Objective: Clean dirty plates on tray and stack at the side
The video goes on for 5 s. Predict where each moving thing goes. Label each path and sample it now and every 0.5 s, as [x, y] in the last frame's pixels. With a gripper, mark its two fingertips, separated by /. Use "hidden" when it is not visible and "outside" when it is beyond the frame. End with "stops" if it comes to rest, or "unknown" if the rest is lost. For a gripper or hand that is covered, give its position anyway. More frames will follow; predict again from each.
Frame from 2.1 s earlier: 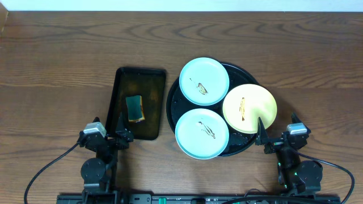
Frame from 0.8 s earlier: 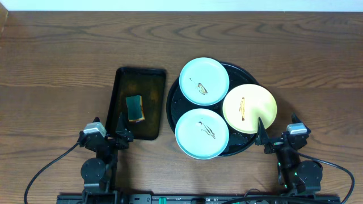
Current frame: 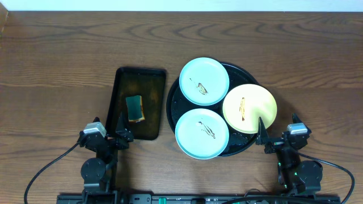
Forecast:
robot's left gripper: [98, 118]/[122, 114] [103, 127]/[125, 122] [102, 124]/[126, 118] [106, 115]/[129, 109] [115, 98]/[135, 94] [124, 111]/[142, 107] [127, 109]/[141, 107] [133, 110]/[136, 109] [134, 109]/[135, 109] [133, 101]/[134, 101] [135, 102]/[136, 102]
robot's right gripper: [261, 117]/[292, 114] [262, 118]/[292, 116] [263, 115]/[293, 116] [263, 104]/[293, 106] [264, 104]/[295, 106] [264, 104]/[295, 106] [264, 104]/[295, 106] [264, 104]/[295, 106] [265, 104]/[295, 106] [273, 96]/[303, 101] [268, 106]/[283, 109]

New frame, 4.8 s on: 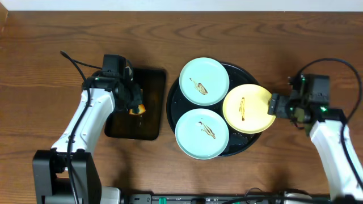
green and yellow sponge: [136, 103] [137, 103] [137, 103] [140, 100] [138, 96] [147, 80] [163, 69] [163, 72] [187, 82] [225, 91] [244, 104]
robot's left gripper: [135, 101]/[136, 101] [135, 102]/[136, 102] [135, 102]/[136, 102] [137, 100]/[139, 100] [136, 98]/[137, 98] [146, 71]/[147, 71] [158, 68]/[159, 69] [150, 74]/[151, 74] [188, 68]/[189, 68] [223, 85]/[224, 85] [251, 105]/[252, 105]
robot's right gripper: [270, 102]/[293, 106] [268, 110]/[278, 112] [271, 111]/[271, 111] [271, 110]/[271, 110] [271, 110]/[271, 110] [271, 111]/[271, 111] [271, 111]/[271, 111] [271, 111]/[271, 111] [271, 111]/[271, 111] stops

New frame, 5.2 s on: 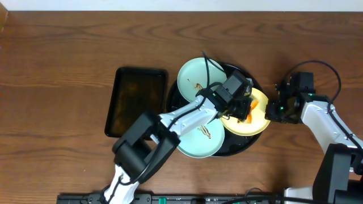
green and yellow sponge: [247, 111] [243, 111] [237, 115] [243, 121] [237, 107] [218, 102] [197, 110] [170, 102] [153, 97] [139, 94] [137, 93]
yellow plate: [245, 111] [244, 112] [244, 116] [244, 117] [243, 115] [243, 115] [243, 116] [242, 115] [247, 107] [252, 97] [252, 87]
robot's left gripper: [247, 110]/[248, 110] [241, 109]/[242, 109] [234, 109]/[235, 109] [241, 131]/[242, 131] [237, 101]/[238, 102] [231, 100]/[232, 100] [202, 110]/[204, 110] [167, 100]/[169, 100] [136, 89]/[137, 89] [132, 89]/[134, 89] [132, 89]/[134, 89]
robot's right gripper: [270, 114]/[270, 114] [269, 116]/[269, 116] [269, 117]/[269, 117] [269, 118]/[269, 118] [269, 118]/[269, 118] [269, 118]/[269, 118] [267, 118]/[274, 120] [268, 118]/[268, 118] [285, 98]/[285, 98] [284, 89]/[284, 89] [274, 86]/[274, 86]

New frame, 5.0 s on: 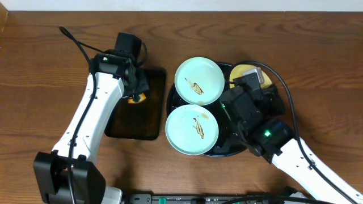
green and yellow sponge: [137, 93] [137, 93] [137, 93] [137, 93] [137, 93] [137, 93] [139, 94] [150, 95] [191, 104] [219, 121] [230, 131]
yellow plate: [252, 87] [255, 83] [296, 90] [322, 97] [318, 100] [314, 103] stops
light blue plate: [192, 129] [192, 129] [192, 129] [192, 129] [192, 129] [192, 129] [194, 131] [200, 131] [214, 125] [215, 130] [217, 130]
robot's left gripper: [132, 89]/[134, 89] [132, 89]/[134, 89] [132, 89]/[134, 89] [132, 89]/[134, 89] [132, 90]/[133, 89] [132, 90]/[133, 90] [132, 90]/[133, 90] [145, 91]/[146, 90] [194, 102]/[196, 102] [221, 121]/[222, 121] [230, 130]/[232, 130]
robot's right gripper: [274, 86]/[274, 86] [278, 84]/[278, 84] [329, 99]/[329, 99] [349, 113]/[349, 113] [294, 96]/[301, 100] [233, 111]/[242, 111] [216, 132]/[224, 131] [224, 129]/[224, 129] [240, 123]/[240, 123] [241, 127]/[241, 127] [243, 130]/[243, 130]

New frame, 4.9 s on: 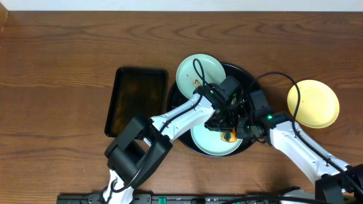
green and yellow sponge: [230, 131] [230, 131] [230, 131] [231, 130] [231, 130] [229, 134] [227, 137] [226, 141] [223, 133] [220, 125] [192, 115]
robot's left gripper: [231, 130]/[232, 130] [230, 130]/[231, 130] [229, 131]/[230, 131] [231, 129]/[232, 129] [229, 130]/[230, 129] [214, 117]/[215, 116] [215, 131]/[216, 131] [227, 139]/[228, 140] [230, 135]/[231, 136] [216, 121]/[217, 121] [197, 107]/[198, 107]
robot's right gripper: [243, 129]/[243, 129] [244, 130]/[244, 130] [244, 134]/[244, 134] [244, 135]/[244, 135] [245, 137]/[245, 137] [245, 138]/[245, 138] [245, 139]/[245, 139] [245, 139]/[245, 139] [245, 139]/[245, 139] [245, 140]/[245, 140] [241, 136]/[249, 139]

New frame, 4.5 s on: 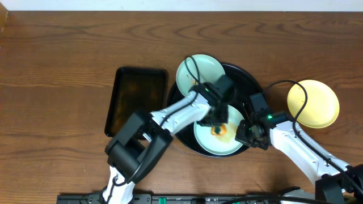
green and yellow sponge: [220, 125] [192, 115] [165, 105] [145, 100] [141, 99] stops
light blue plate: [220, 129] [218, 128] [216, 126] [222, 126] [241, 108] [240, 95] [243, 89] [272, 86] [302, 94] [323, 108] [314, 103]
robot's left gripper: [216, 121]/[217, 121] [197, 107]/[198, 107] [165, 101]/[166, 101] [138, 97]/[139, 96] stops
robot's right gripper: [245, 140]/[245, 140] [241, 136]/[249, 139] [240, 133]/[240, 133] [251, 129]/[251, 129] [267, 101]/[267, 101] [261, 81]/[261, 81] [262, 78]/[262, 78] [292, 79]/[292, 79] [344, 95]/[344, 95] [324, 88]/[334, 93] [253, 79]/[264, 79]

